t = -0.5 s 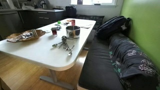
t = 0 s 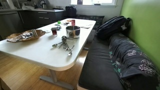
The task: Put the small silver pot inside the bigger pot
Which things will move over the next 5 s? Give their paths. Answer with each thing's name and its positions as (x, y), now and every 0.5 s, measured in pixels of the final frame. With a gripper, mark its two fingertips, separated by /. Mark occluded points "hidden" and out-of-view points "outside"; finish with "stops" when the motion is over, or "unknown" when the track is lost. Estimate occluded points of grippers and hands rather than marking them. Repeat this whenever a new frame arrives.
gripper: outside (24, 13)/(33, 16) (27, 17)/(36, 19) (42, 27)/(50, 26) (52, 37)/(59, 35) (58, 35)/(63, 31) (63, 38)/(65, 34) (63, 38)/(65, 34) (62, 39)/(64, 36) (62, 43)/(64, 40) (65, 40)/(66, 40)

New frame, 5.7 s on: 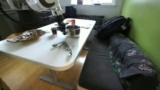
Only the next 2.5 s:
small silver pot with handle: (66, 33) (69, 28) (72, 23) (74, 20) hidden hidden
gripper: (65, 35)/(65, 34) (70, 25)/(70, 24) (72, 24)/(73, 23) (73, 21)/(73, 20) (74, 25)/(74, 24) (73, 26)/(74, 24)

